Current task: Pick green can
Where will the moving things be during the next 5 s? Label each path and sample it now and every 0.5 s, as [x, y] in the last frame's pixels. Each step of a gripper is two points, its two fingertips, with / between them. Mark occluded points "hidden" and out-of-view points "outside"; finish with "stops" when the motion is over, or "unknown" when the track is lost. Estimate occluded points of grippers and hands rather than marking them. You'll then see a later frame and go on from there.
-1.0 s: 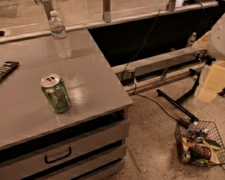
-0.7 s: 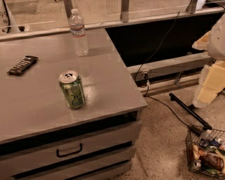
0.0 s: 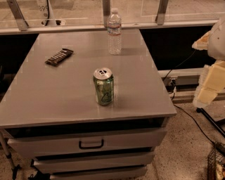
green soda can: [104, 86] [120, 86] [120, 86] [120, 86] [120, 86] [120, 86] [120, 86] [120, 86] [119, 87] [118, 87] [117, 88]
white and yellow robot gripper: [198, 104]/[193, 45] [198, 104]/[193, 45] [188, 104]/[187, 50] [170, 104]/[176, 55] [147, 104]/[159, 55] [128, 104]/[144, 55] [116, 105]/[132, 57] [107, 107]/[124, 59] [105, 107]/[121, 60] [105, 105]/[119, 63] [105, 103]/[116, 68]

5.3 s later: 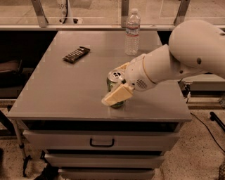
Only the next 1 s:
white and yellow robot gripper: [104, 102]/[113, 71] [105, 100]/[113, 72] [105, 97]/[113, 73]

